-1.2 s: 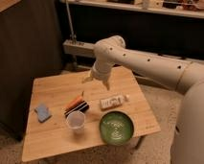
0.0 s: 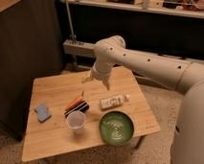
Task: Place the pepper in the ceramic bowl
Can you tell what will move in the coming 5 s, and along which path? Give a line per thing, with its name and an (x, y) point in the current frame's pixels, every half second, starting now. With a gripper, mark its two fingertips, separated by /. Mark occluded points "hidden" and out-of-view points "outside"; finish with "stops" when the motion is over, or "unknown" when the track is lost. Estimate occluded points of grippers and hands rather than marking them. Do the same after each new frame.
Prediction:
robot's right gripper: (104, 90)/(82, 85) (104, 90)/(82, 85) (104, 90)/(82, 85) (97, 87)/(74, 84) (90, 94)/(67, 91) (81, 100)/(60, 98) (79, 103)/(58, 99) (81, 100)/(62, 95) (80, 101)/(63, 96) (76, 99)/(69, 98) (74, 99)/(73, 98)

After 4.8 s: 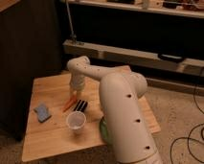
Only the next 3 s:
orange pepper: (70, 103) (73, 102) (83, 94) (101, 89) (114, 102) (118, 116) (114, 118)
robot's right gripper: (74, 99)/(72, 98) (74, 98)/(73, 98) (87, 86)/(86, 86) (105, 84)/(104, 83) (119, 97)/(117, 97) (124, 111)/(122, 111) (121, 112)/(111, 111)

